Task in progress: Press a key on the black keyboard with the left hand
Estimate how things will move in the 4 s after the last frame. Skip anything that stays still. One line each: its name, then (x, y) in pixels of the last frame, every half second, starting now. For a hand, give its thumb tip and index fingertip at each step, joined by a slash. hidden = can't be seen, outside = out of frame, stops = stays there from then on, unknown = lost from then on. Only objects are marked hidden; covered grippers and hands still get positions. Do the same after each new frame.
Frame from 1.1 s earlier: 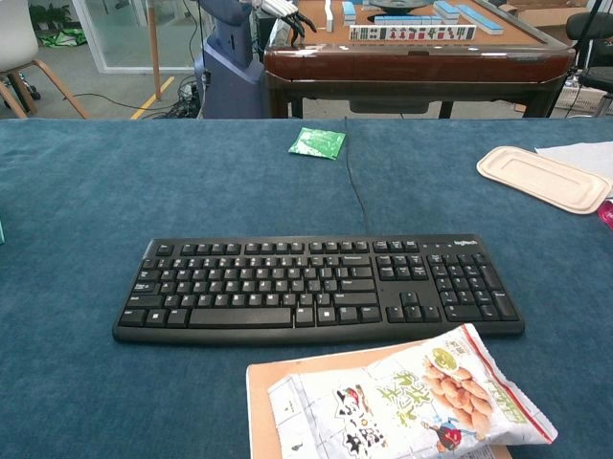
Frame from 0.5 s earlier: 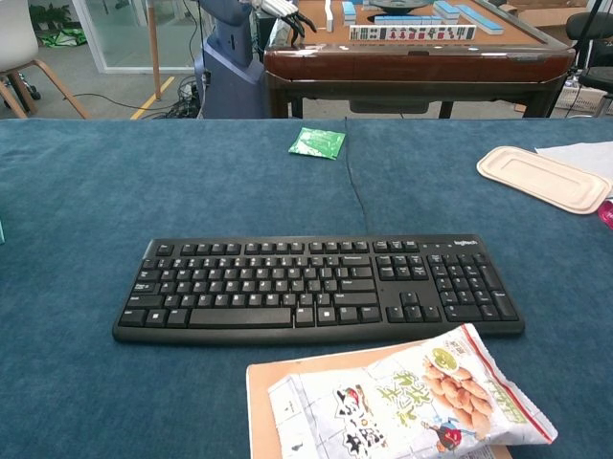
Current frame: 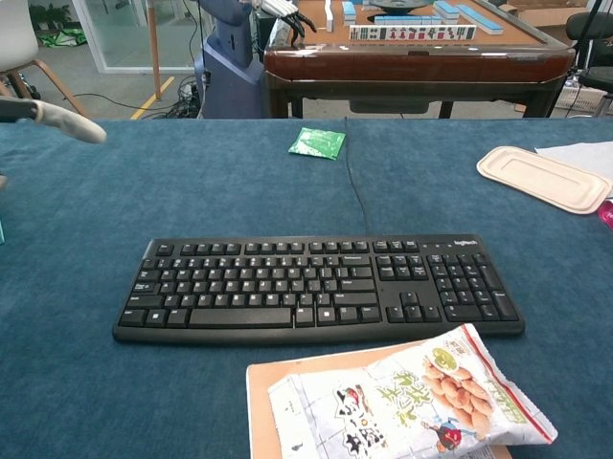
left robot hand: (5, 181)/(103, 138) (111, 230)/(197, 200) (162, 250)/(234, 229) (186, 258)/(247, 245) (200, 267)/(256, 257) (203, 273)/(258, 263) (183, 244)/(235, 228) (136, 167)/(180, 139) outside

